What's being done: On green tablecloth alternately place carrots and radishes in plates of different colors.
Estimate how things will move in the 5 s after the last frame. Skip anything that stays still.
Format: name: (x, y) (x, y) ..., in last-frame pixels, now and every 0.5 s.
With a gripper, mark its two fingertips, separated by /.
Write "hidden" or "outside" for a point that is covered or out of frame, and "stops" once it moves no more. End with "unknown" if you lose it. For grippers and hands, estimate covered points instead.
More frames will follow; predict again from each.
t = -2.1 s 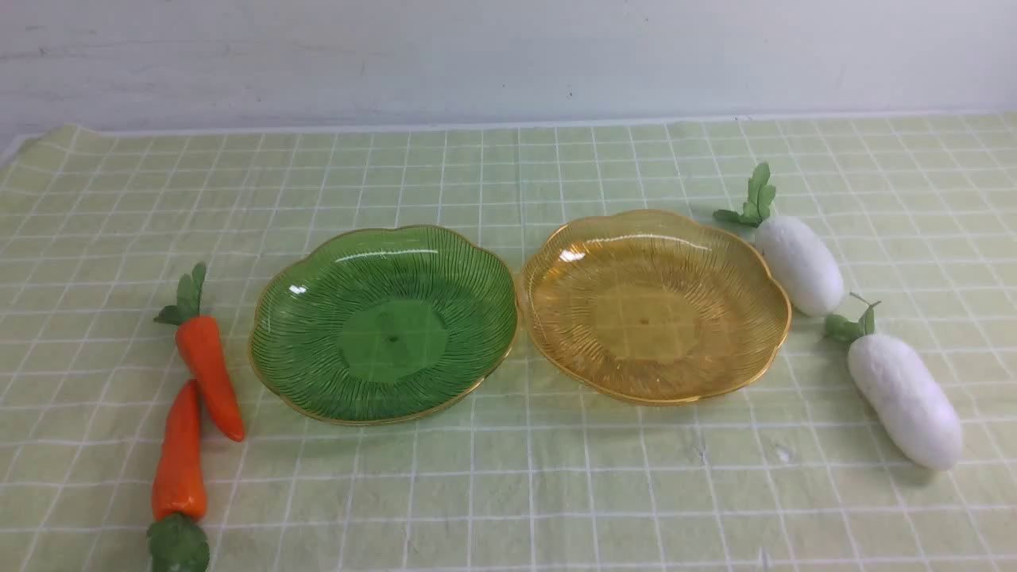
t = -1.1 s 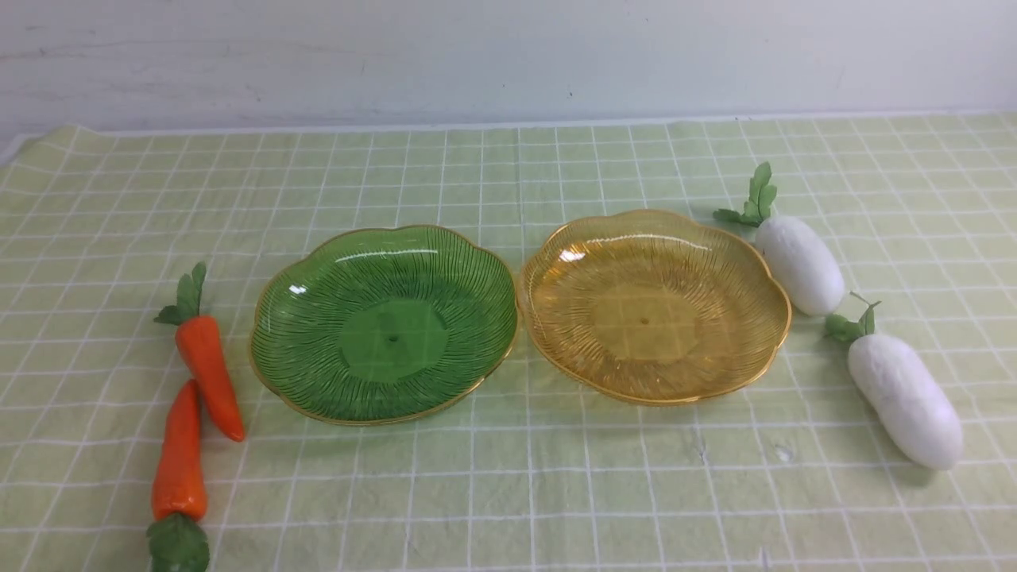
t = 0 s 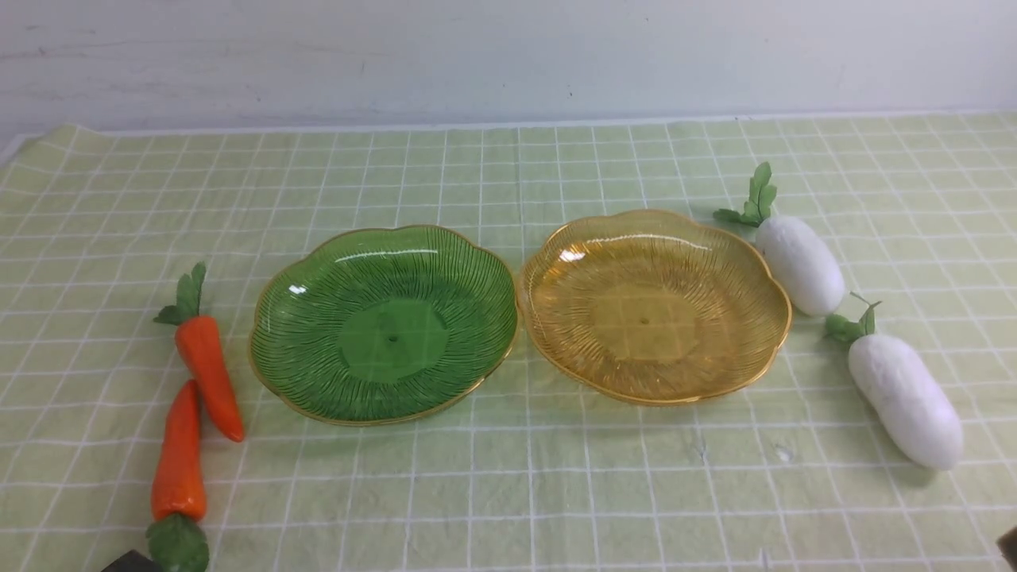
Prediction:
white radish: (901, 394) (901, 394) (901, 394) (901, 394) (905, 392) (849, 357) (761, 307) (700, 291) (685, 304) stops
white radish: (793, 256) (793, 256) (793, 256) (793, 256) (793, 256) (793, 256) (793, 256) (793, 256) (793, 256) (779, 251) (749, 242)
robot's left gripper: (140, 570)/(140, 570) (84, 492)/(84, 492) outside outside stops
robot's right gripper: outside outside (948, 470)/(949, 470) (935, 388)/(951, 387) (897, 396)/(968, 382) (899, 413)/(963, 402) (739, 276)/(794, 274) (698, 272)/(765, 259) (760, 203)/(836, 194) (780, 245)/(843, 243) (800, 252)/(851, 247)

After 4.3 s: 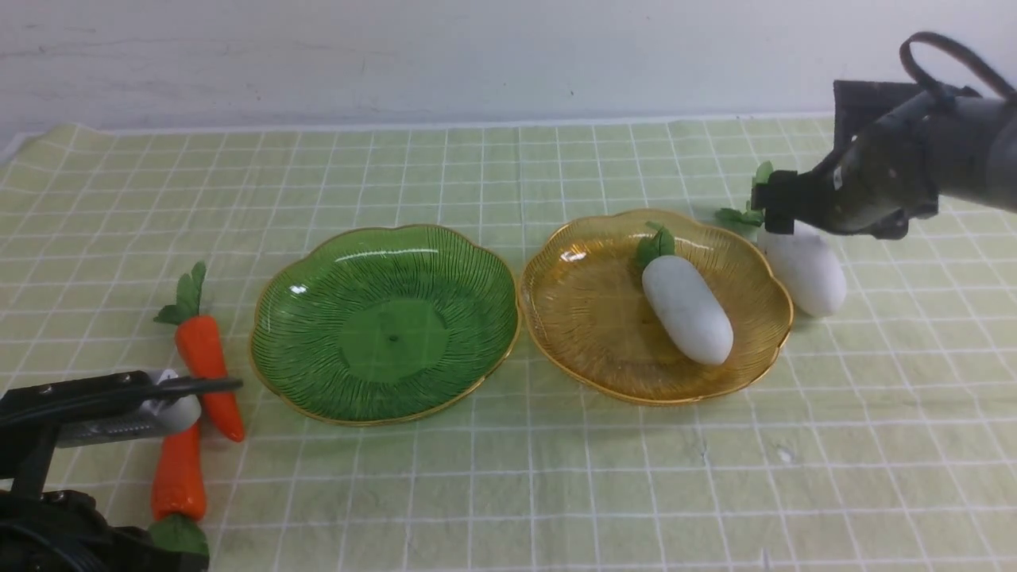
white radish: (793, 256) (763, 246) (733, 237) (703, 238) (676, 286) (648, 334) stops
orange carrot: (180, 478) (180, 478) (180, 478) (180, 478) (180, 478) (180, 478) (180, 478) (175, 481) (188, 363) (312, 324) (391, 325)
robot's left gripper: outside outside outside outside outside (131, 477)/(182, 470) (136, 473)/(184, 460) (156, 508)/(201, 501) (76, 378)/(129, 371) (333, 323)/(371, 314) (229, 287)/(293, 259)
robot's right gripper: (781, 223)/(849, 225) (782, 254)/(839, 252) (846, 165)/(905, 159) (661, 251)/(710, 236) (667, 332)/(726, 310) (703, 268)/(707, 266) (890, 500)/(890, 500) (904, 537)/(904, 537) (888, 507)/(888, 507) (875, 481)/(875, 481) (904, 489)/(904, 489)

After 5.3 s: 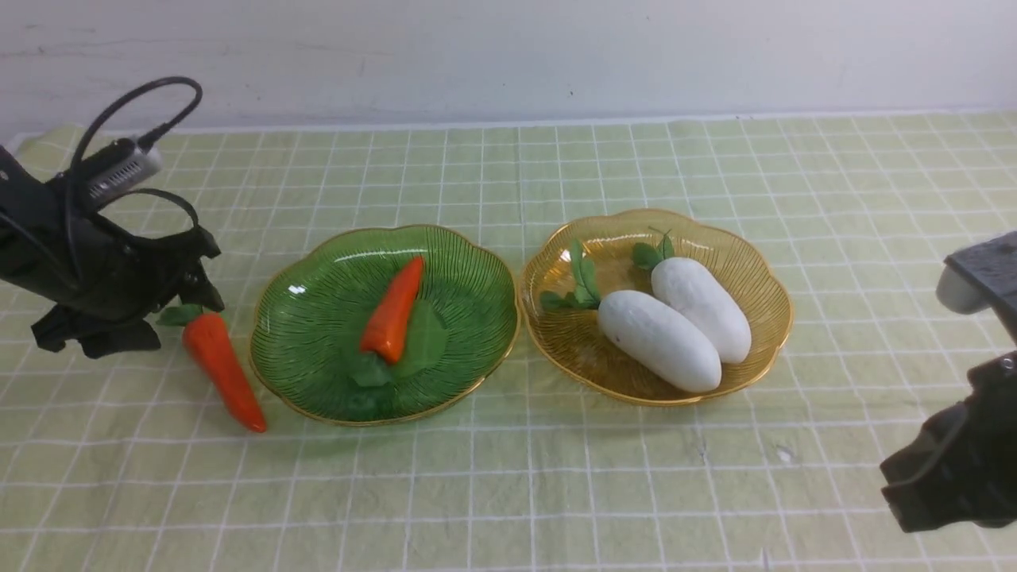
orange carrot: (216, 351) (207, 348) (202, 346) (203, 343) (228, 316) (270, 311) (314, 322) (356, 332) stops
robot's left gripper: (163, 336)/(216, 305) (187, 356)/(214, 343) (190, 297)/(191, 296) (186, 367)/(231, 353) (175, 336)/(205, 329) (304, 310)/(347, 306) (303, 311)/(360, 306) (318, 293)/(337, 291) (322, 229)/(322, 229) (320, 233)/(320, 233) (255, 120)/(255, 120)
robot's right gripper: (900, 477)/(900, 477) (894, 466)/(894, 466) (893, 464)/(893, 464) (893, 464)/(893, 464) (890, 457)/(890, 457) (919, 447)/(920, 447) outside outside outside outside outside

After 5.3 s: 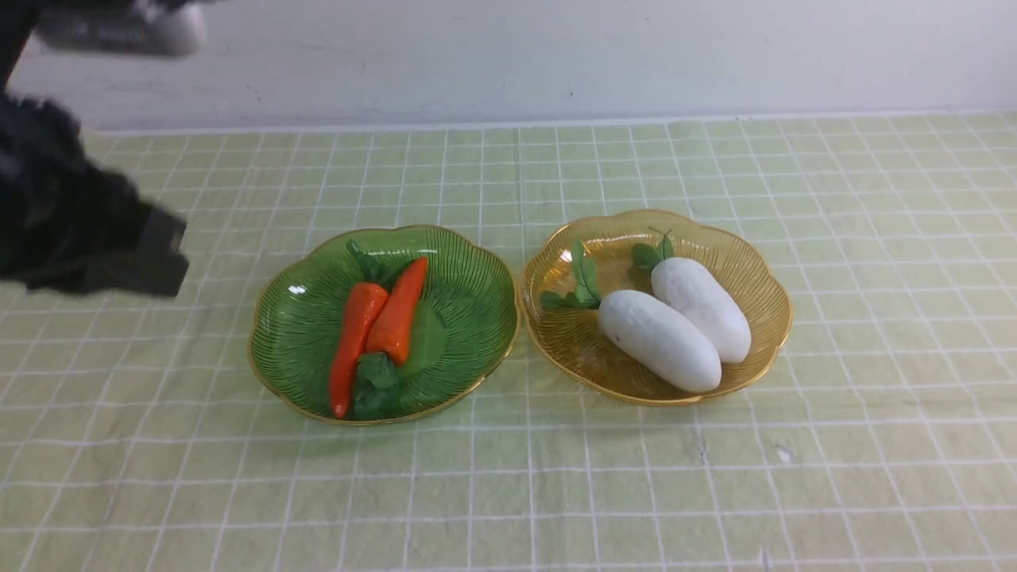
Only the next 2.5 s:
robot's left gripper: (162, 331)/(162, 331) (96, 412)/(96, 412) (109, 502)/(109, 502) outside outside outside

